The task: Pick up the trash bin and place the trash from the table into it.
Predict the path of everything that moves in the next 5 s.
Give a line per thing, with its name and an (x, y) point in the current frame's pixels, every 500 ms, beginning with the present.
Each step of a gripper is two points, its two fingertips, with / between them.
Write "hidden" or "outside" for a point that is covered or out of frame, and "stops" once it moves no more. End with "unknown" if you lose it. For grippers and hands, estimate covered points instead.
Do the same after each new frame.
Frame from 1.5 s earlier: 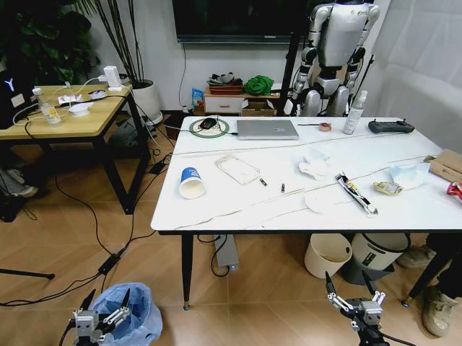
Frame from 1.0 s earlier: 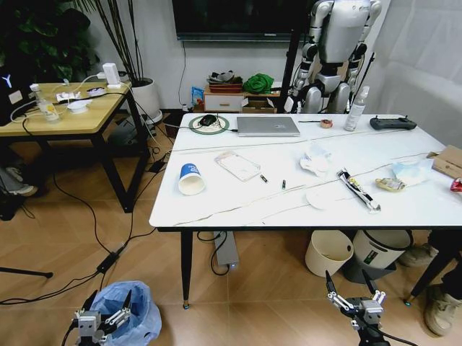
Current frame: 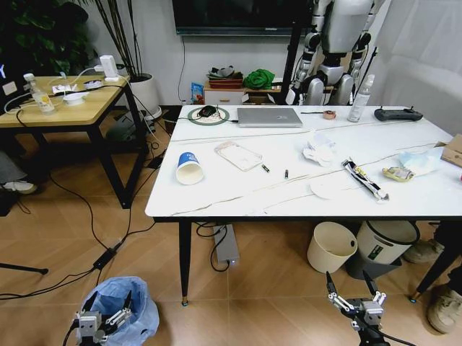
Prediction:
trash bin with blue liner: (121, 312) (118, 311) (115, 310) (113, 309) (112, 308) (111, 306) (110, 305) (110, 305) (110, 305) (113, 307) (115, 309)
white plastic cup lid: (326, 187) (328, 182) (330, 177) (332, 172) (334, 167) (337, 163) stops
small black battery: (287, 174) (288, 169) (289, 164) (291, 160) (292, 155) (293, 151) stops
small black battery: (266, 169) (266, 163) (267, 158) (268, 153) (269, 149) (270, 145) stops
blue paper cup: (189, 169) (188, 163) (187, 158) (187, 153) (186, 149) (186, 144) stops
robot's left gripper: (98, 294)/(129, 293) (98, 296)/(129, 294) (100, 296)/(130, 295) (101, 297)/(131, 296) (104, 298)/(134, 297) (96, 297)/(126, 295) (67, 309)/(97, 302) (65, 316)/(93, 306) (73, 306)/(99, 296) (76, 311)/(102, 301) (85, 309)/(102, 302)
robot's right gripper: (362, 273)/(330, 275) (361, 273)/(330, 275) (360, 273)/(329, 275) (360, 273)/(329, 275) (359, 274)/(328, 275) (359, 272)/(328, 274) (355, 276)/(325, 277) stops

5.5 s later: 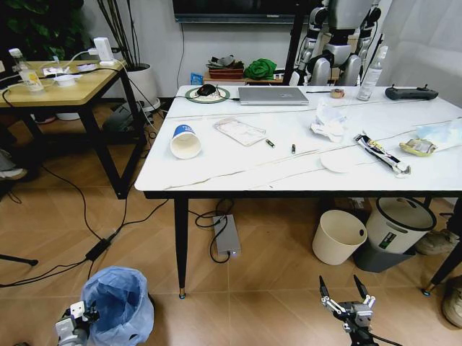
trash bin with blue liner: (117, 308) (123, 315) (153, 306) (185, 312) (191, 312) (191, 319) (186, 323) (197, 322) (201, 315) (204, 318) (207, 319)
white plastic cup lid: (338, 160) (338, 160) (338, 160) (338, 160) (334, 167) (331, 173) (329, 179) (326, 185) (324, 189) (322, 194) (321, 199)
small black battery: (293, 149) (293, 149) (293, 149) (293, 149) (292, 155) (290, 161) (288, 167) (287, 172) (286, 176) (285, 181) (285, 186)
small black battery: (270, 143) (270, 143) (270, 143) (270, 143) (269, 150) (268, 155) (267, 161) (266, 166) (265, 171) (265, 175) (265, 180)
blue paper cup: (186, 141) (186, 141) (186, 141) (186, 141) (186, 149) (187, 155) (188, 160) (189, 166) (190, 171) (191, 175) (193, 180)
robot's left gripper: (92, 305)/(95, 304) (101, 306)/(101, 306) (136, 285)/(136, 285) (160, 298)/(160, 298) (166, 298)/(166, 298) (166, 311)/(166, 311) (157, 312)/(157, 312) (171, 311)/(171, 311) (174, 303)/(174, 303) (177, 304)/(177, 304) (179, 307)/(179, 307)
robot's right gripper: (353, 278)/(323, 280) (353, 278)/(323, 280) (349, 276)/(319, 280) (353, 284)/(322, 289) (360, 294)/(328, 299) (353, 288)/(321, 293) (353, 276)/(322, 279) (366, 282)/(334, 284) stops

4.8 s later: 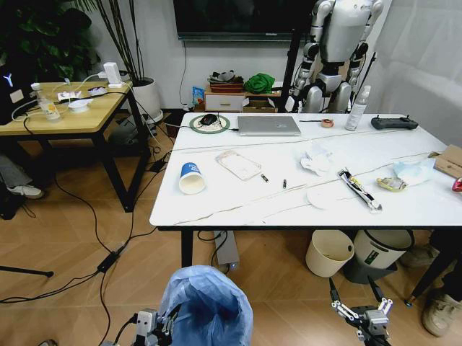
trash bin with blue liner: (206, 319) (207, 320) (206, 321) (206, 320) (206, 317) (203, 314) (199, 314) (194, 314) (191, 313) stops
white plastic cup lid: (321, 197) (322, 202) (322, 207) (322, 211) (323, 215) stops
small black battery: (284, 184) (285, 188) (286, 193) (288, 197) (290, 200) stops
small black battery: (264, 178) (266, 182) (267, 187) (269, 191) (271, 193) stops
blue paper cup: (192, 178) (194, 182) (197, 187) (200, 190) (203, 193) stops
robot's left gripper: (179, 306)/(179, 306) (179, 308)/(179, 308) (178, 308)/(178, 308) (178, 307)/(179, 307) (180, 303)/(181, 303) (175, 301)/(175, 301) (177, 300)/(177, 300) (166, 300)/(167, 300) (168, 303)/(168, 303) (163, 301)/(163, 301) (162, 300)/(162, 300)
robot's right gripper: (366, 279)/(333, 282) (368, 279)/(334, 282) (366, 281)/(332, 285) (365, 279)/(331, 283) (365, 279)/(331, 283) (361, 273)/(328, 277) (365, 270)/(331, 271) (354, 225)/(326, 223) (354, 224)/(323, 228) (345, 209)/(318, 209) (324, 215)/(300, 219)

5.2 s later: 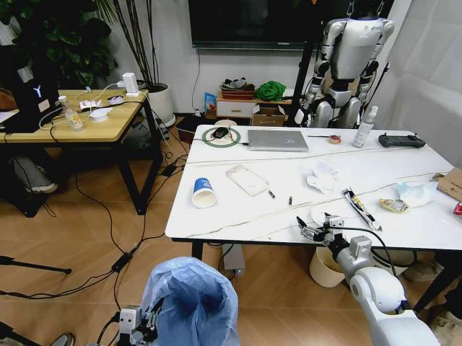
trash bin with blue liner: (190, 311) (190, 311) (191, 311) (197, 312) (205, 313) (208, 311) (207, 311) (204, 310) stops
white plastic cup lid: (323, 216) (324, 217) (325, 216) (311, 215) (235, 241) (203, 299) (201, 329) (196, 328) stops
robot's left gripper: (162, 300)/(162, 300) (162, 300)/(162, 300) (163, 300)/(163, 300) (169, 300)/(169, 300) (177, 303)/(177, 303) (179, 297)/(179, 297) (178, 299)/(178, 299) (174, 299)/(174, 299) stops
robot's right gripper: (324, 215)/(300, 219) (326, 218)/(309, 221) (321, 220)/(317, 221) (317, 213)/(317, 213) (220, 254)/(220, 254) (205, 305)/(203, 309) (237, 226)/(224, 238) (282, 190)/(260, 194) (295, 199)/(275, 201) (299, 203)/(287, 204) (291, 207)/(290, 207)

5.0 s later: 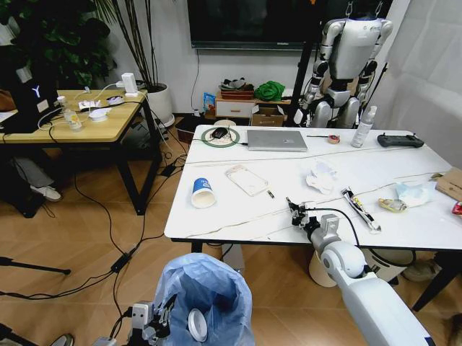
small black battery: (289, 201) (259, 215) (210, 265) hidden hidden hidden hidden hidden hidden hidden hidden
small black battery: (271, 194) (271, 194) (271, 194) (271, 194) (271, 194) (271, 194) (271, 194) (269, 193) (254, 201) (222, 263) (200, 303)
robot's right gripper: (291, 207)/(290, 207) (261, 207)/(261, 207) (209, 276)/(209, 276) (220, 238)/(212, 253) (272, 182)/(251, 189) (278, 191)/(258, 194) (280, 197)/(270, 200) (271, 202)/(271, 202) (258, 198)/(258, 198) (214, 271)/(214, 271) (218, 267)/(210, 282)

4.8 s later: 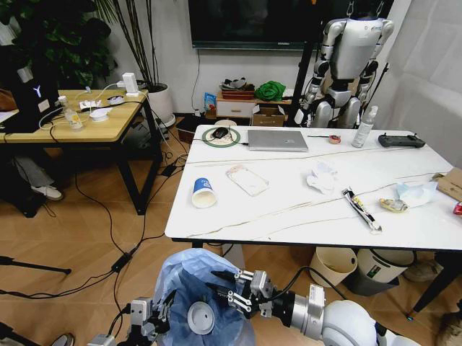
trash bin with blue liner: (204, 304) (191, 304) (179, 304) (171, 303) (169, 302) (172, 300) (178, 300) (184, 301) stops
white plastic cup lid: (201, 318) (188, 317) (177, 317) (168, 315) (167, 314) (170, 313) (176, 312) (183, 312) stops
small black battery: (204, 300) (195, 308) (187, 315) (180, 315) (179, 313) (181, 311) (187, 310) (194, 310) hidden hidden hidden
blue paper cup: (204, 193) (204, 193) (204, 193) (204, 193) (204, 193) (203, 193) (199, 203) (177, 250) (199, 300) (205, 314) (204, 315)
robot's left gripper: (174, 292)/(174, 292) (164, 293)/(164, 293) (149, 292)/(149, 292) (141, 292)/(141, 292) (139, 290)/(139, 290) (142, 287)/(142, 287) (149, 288)/(149, 288) (155, 287)/(155, 287) stops
robot's right gripper: (214, 277)/(210, 286) (239, 200)/(221, 215) (238, 189)/(216, 199) (227, 195)/(206, 205) (219, 186)/(204, 194) (215, 191)/(211, 193) (214, 191)/(214, 191) (191, 251)/(191, 251) (200, 255)/(194, 266) (245, 191)/(227, 205) (268, 171)/(249, 185)

